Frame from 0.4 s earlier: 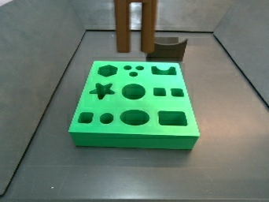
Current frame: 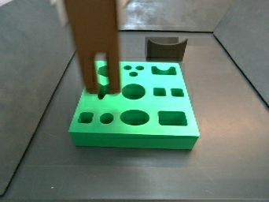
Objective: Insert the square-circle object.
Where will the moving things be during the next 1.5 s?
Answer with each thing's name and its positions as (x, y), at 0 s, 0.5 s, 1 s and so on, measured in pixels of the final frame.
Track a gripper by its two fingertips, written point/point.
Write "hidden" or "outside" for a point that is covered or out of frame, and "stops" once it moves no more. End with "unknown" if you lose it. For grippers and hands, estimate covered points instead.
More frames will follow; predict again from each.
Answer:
brown two-pronged piece: (95, 36) (83, 73) (78, 81) (74, 89)
green shape-hole board: (134, 103) (134, 103) (131, 105) (128, 106)
robot gripper: (66, 25)/(121, 24) (56, 63)/(108, 63) (53, 76)/(102, 78) (50, 87)/(97, 89)

